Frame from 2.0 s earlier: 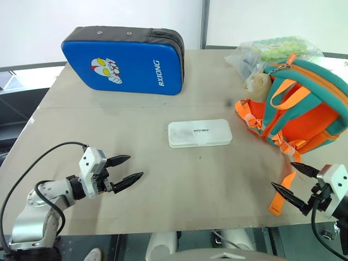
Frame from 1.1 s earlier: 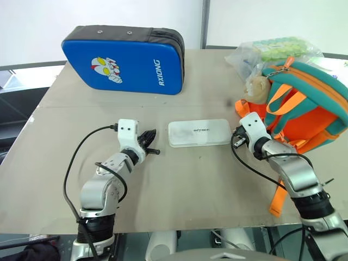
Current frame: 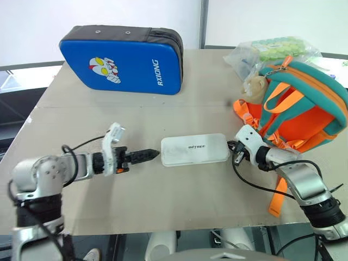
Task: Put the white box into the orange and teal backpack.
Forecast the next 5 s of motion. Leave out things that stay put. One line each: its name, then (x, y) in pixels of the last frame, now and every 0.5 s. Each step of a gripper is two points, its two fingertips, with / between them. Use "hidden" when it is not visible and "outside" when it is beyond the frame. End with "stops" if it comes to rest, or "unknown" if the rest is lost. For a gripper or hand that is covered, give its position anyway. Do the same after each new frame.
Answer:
white plastic box: (195, 150) (185, 148) (182, 144) (184, 138) (182, 81) (183, 63) (188, 75) (201, 91) (227, 112) (258, 129) hidden
orange and teal backpack: (298, 107) (298, 107) (298, 107) (297, 101) (291, 96) (268, 107) (267, 119) (272, 126) (274, 134) (269, 138) (246, 132)
beige plush keychain: (254, 89) (254, 89) (254, 89) (255, 81) (249, 77) (219, 98) (216, 114) (216, 124) (211, 136) (204, 143) (188, 139)
left gripper: (156, 154)/(160, 152) (169, 150)/(174, 147) (170, 149)/(175, 146) (174, 143)/(179, 140) (173, 91)/(176, 87) (170, 76)/(174, 72) (172, 88)/(175, 87) (183, 98)/(187, 101) (210, 113)/(211, 117) (235, 124)/(235, 128) (209, 116)/(209, 114)
right gripper: (226, 144)/(229, 141) (226, 146)/(233, 141) (245, 151)/(264, 139) (254, 121)/(278, 110) (239, 106)/(252, 102) (219, 131)/(227, 128) (220, 151)/(228, 147) (226, 154)/(233, 150) (222, 164)/(230, 160) (219, 168)/(226, 165) (216, 162)/(223, 158)

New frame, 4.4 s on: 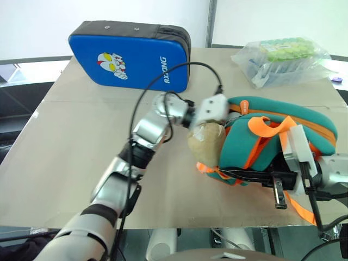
orange and teal backpack: (274, 140) (251, 133) (227, 127) (205, 120) (201, 115) (196, 111) (195, 109) (201, 104) (207, 100) (207, 97) (200, 94)
beige plush keychain: (208, 144) (191, 140) (174, 136) (166, 141) (169, 142) (172, 142) (186, 144) (183, 128) (180, 112) (170, 103) (152, 101)
left gripper: (240, 125)/(240, 130) (214, 118)/(214, 117) (189, 111)/(188, 103) (169, 117)/(170, 112) (166, 117)/(161, 111) (163, 117)/(152, 110) (168, 133)/(170, 133) (175, 124)/(178, 121) (182, 114)/(186, 109) (173, 105)/(176, 99) (152, 103)/(154, 97)
right gripper: (219, 170)/(227, 166) (216, 163)/(224, 160) (214, 157)/(221, 153) (210, 149)/(217, 146) (207, 142)/(214, 139) (205, 135)/(211, 132) (203, 127)/(210, 124) (201, 122)/(208, 120) (198, 118)/(205, 116) (201, 110)/(208, 108) (209, 95)/(215, 93)

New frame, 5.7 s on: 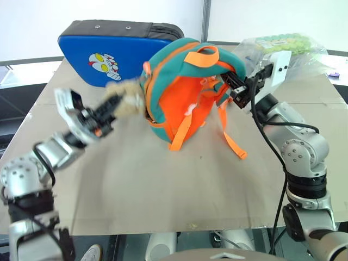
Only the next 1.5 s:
orange and teal backpack: (190, 89) (206, 89) (233, 84) (229, 92)
beige plush keychain: (126, 99) (147, 135) (169, 119) (176, 122)
left gripper: (123, 99)/(122, 94) (149, 135)/(152, 132) (169, 121)/(174, 120) (155, 126)/(169, 138)
right gripper: (221, 74)/(226, 71) (242, 73)/(247, 70) (260, 82)/(270, 76) (240, 139)/(264, 121)

